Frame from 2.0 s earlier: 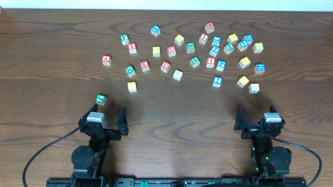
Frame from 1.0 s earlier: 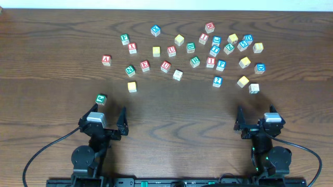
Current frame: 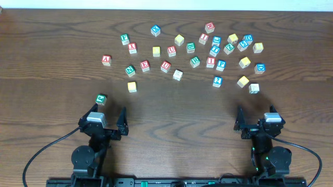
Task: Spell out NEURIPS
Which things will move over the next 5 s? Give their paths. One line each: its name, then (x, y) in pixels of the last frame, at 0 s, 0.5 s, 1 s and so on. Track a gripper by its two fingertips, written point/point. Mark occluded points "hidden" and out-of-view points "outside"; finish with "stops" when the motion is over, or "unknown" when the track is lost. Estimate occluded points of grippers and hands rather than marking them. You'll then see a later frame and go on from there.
robot's left gripper: (98, 105)/(124, 108) (98, 105)/(124, 108) (99, 106)/(124, 109) (96, 80)/(123, 82) (102, 50)/(129, 52) (93, 56)/(121, 51) (97, 49)/(122, 40) (102, 60)/(126, 52) (108, 61)/(133, 54) (110, 67)/(133, 61) (113, 67)/(136, 60)

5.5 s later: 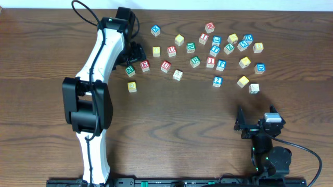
robot's left gripper: (116, 67)/(138, 61) (118, 71)/(140, 64) (118, 74)/(140, 68) (119, 74)/(140, 68) (120, 76)/(139, 70) (121, 74)/(139, 68) (121, 78)/(136, 71) (122, 78)/(136, 71) (123, 78)/(136, 71) (124, 78)/(136, 71) (126, 76)/(135, 72)

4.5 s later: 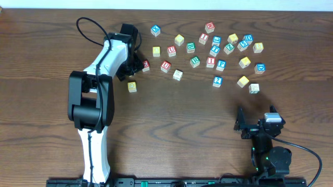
robot's left gripper: (124, 78)/(136, 71) (126, 76)/(135, 72) (128, 75)/(133, 72) (128, 74)/(133, 71) (126, 60)/(132, 59) (135, 62)/(142, 62) (142, 83)/(149, 84) (143, 105)/(150, 105) (141, 105)/(147, 104) (143, 108)/(149, 108) (142, 103)/(148, 103)

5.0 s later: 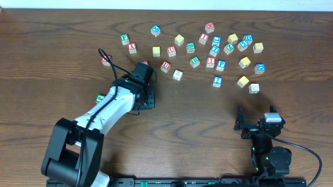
robot's left gripper: (142, 103)/(148, 103) (141, 102)/(147, 102) (141, 104)/(148, 104) (141, 103)/(148, 102) (140, 101)/(150, 101) (138, 100)/(153, 100) (140, 86)/(156, 87) (139, 80)/(159, 80) (139, 75)/(161, 76) (136, 69)/(160, 72) (134, 57)/(158, 59)

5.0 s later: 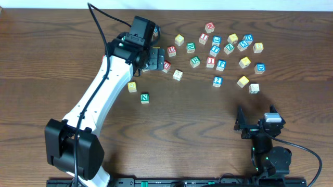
robot's left gripper: (134, 57)/(158, 59) (129, 52)/(151, 51) (132, 54)/(153, 50) (126, 57)/(144, 50) (128, 61)/(146, 54) (132, 64)/(149, 59) (132, 64)/(150, 59) (133, 68)/(150, 64) stops

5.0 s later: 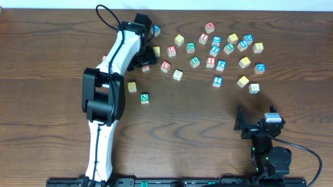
robot's left gripper: (134, 68)/(150, 65) (136, 69)/(152, 65) (137, 69)/(151, 66) (138, 71)/(150, 68) (139, 66)/(150, 63) (139, 68)/(149, 65) (139, 67)/(150, 64) (140, 67)/(151, 64) (141, 68)/(152, 65) stops

